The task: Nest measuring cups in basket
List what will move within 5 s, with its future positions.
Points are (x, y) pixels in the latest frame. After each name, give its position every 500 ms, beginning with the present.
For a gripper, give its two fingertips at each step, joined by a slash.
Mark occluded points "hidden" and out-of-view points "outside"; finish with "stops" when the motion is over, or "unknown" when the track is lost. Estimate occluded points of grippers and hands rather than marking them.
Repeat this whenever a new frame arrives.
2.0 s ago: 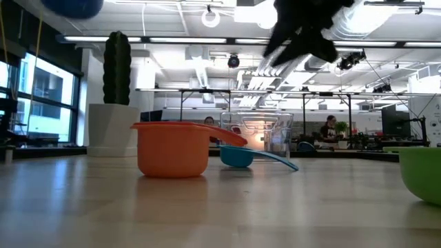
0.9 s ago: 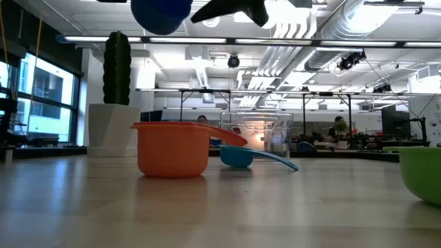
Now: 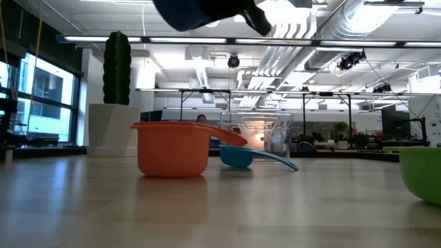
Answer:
dark blue measuring cup: (183, 2) (298, 19) (176, 8) (149, 39) (160, 45) (171, 52) (175, 62) (174, 65) (170, 66) (166, 68) (165, 71)
robot's left gripper: outside outside outside outside outside (130, 15)/outside (154, 43)/(157, 30) (153, 54)/(156, 41) (139, 58)/(141, 48) (145, 63)/(150, 55) (147, 67)/(150, 63)
robot's right gripper: (189, 28)/(190, 29) (300, 54)/(300, 55) (181, 42)/(181, 42) (167, 71)/(167, 71) (187, 66)/(187, 66) (192, 79)/(192, 79) (193, 87)/(193, 87) (195, 94)/(195, 94) (185, 89)/(185, 89) (179, 91)/(179, 91) (176, 89)/(176, 89)

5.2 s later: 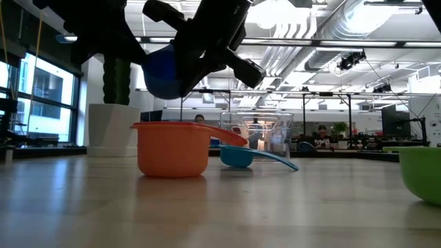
dark blue measuring cup: (165, 72) (164, 106) (163, 141) (163, 147) (163, 147) (163, 147) (164, 147) (166, 147) (166, 85) hidden hidden
robot's left gripper: (148, 65)/(148, 64) (142, 69)/(142, 69) (118, 69)/(118, 69) (130, 101)/(130, 101) (135, 129)/(130, 130) (138, 146)/(131, 153) (144, 151)/(136, 160) (140, 152)/(139, 153) (145, 71)/(145, 71) outside outside
robot's right gripper: (178, 91)/(178, 91) (181, 82)/(198, 93) (206, 53)/(232, 67) (267, 74)/(297, 84) (259, 80)/(293, 102) (253, 79)/(285, 100) (252, 79)/(284, 100) (246, 73)/(277, 95) (234, 62)/(263, 86) outside/(200, 31) outside

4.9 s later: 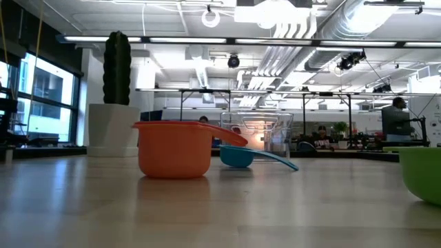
dark blue measuring cup: hidden (170, 14) (189, 32) (209, 23) (228, 14) (211, 5) (162, 7) (155, 26) (166, 48) (177, 69) (179, 96)
robot's left gripper: outside outside outside outside outside (173, 11)/(172, 4) outside outside outside outside outside
robot's right gripper: outside outside outside/(229, 35) (199, 36)/(218, 60) (209, 55)/(211, 57) outside (139, 27)/(139, 27) (172, 64)/(172, 64) (201, 73)/(201, 73) (196, 94)/(196, 94) (193, 103)/(199, 110)

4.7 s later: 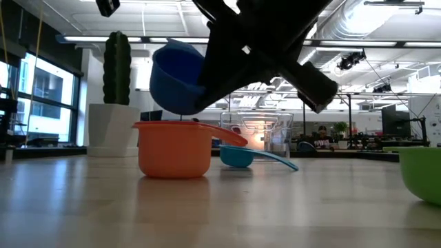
dark blue measuring cup: (182, 78) (177, 109) (172, 140) (172, 140) (172, 140) (173, 140) (174, 138) (173, 138) (173, 139) (167, 139) (155, 139)
orange measuring cup: (178, 148) (178, 148) (178, 148) (178, 148) (178, 148) (178, 148) (175, 148) (174, 148) (172, 149) (167, 149) (154, 148)
robot's left gripper: outside outside outside (105, 59)/(105, 59) (95, 132)/(95, 132) (145, 143)/(145, 143) (180, 122)/(180, 122) (164, 111)/(164, 111) (130, 136)/(130, 136) (155, 151)/(155, 151) (160, 147)/(160, 147)
robot's right gripper: (196, 104)/(196, 104) (190, 102)/(202, 115) (234, 62)/(253, 76) (287, 77)/(290, 78) (276, 144)/(276, 144) (253, 147)/(253, 147) (227, 144)/(227, 144) (219, 139)/(219, 139) (215, 142)/(215, 142) (197, 143)/(197, 143) (187, 141)/(187, 141)

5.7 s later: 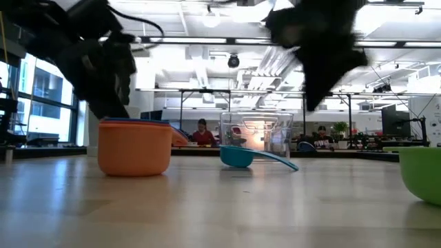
green measuring cup: (440, 174) (440, 174) (440, 174) (440, 174) (440, 174) (432, 165) (424, 163) (418, 165) (427, 164) (422, 165) (410, 164)
yellow measuring cup: hidden hidden hidden hidden hidden hidden hidden (312, 30) (192, 5) (90, 13) (104, 62)
robot's left gripper: (129, 123)/(129, 123) (134, 101)/(134, 101) (135, 100)/(135, 100) (136, 100)/(136, 100) (137, 100)/(137, 100) (137, 100)/(137, 100) (137, 100)/(137, 100) (137, 100)/(137, 100) (147, 26)/(147, 26) outside outside
robot's right gripper: (309, 113)/(309, 113) outside outside outside outside outside outside outside outside outside (176, 23)/(176, 23)

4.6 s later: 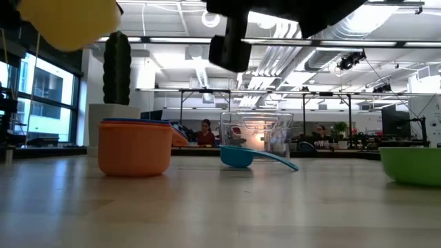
green measuring cup: (420, 165) (413, 164) (423, 164) (426, 165) (418, 165) (408, 164) (409, 164) (413, 164) stops
yellow measuring cup: (70, 17) (110, 67) (133, 91) (142, 105) (141, 114) (142, 129) stops
robot's left gripper: outside outside outside outside outside outside outside outside outside (96, 105)/(96, 105) (127, 136)/(127, 136)
robot's right gripper: outside (178, 28)/(178, 28) (192, 47)/(192, 47) (202, 61)/(202, 65) (201, 51)/(206, 83) (220, 45)/(227, 71) (196, 121)/(197, 122) (203, 152)/(203, 152) (194, 146)/(194, 146) (187, 143)/(187, 143) (177, 138)/(177, 138)

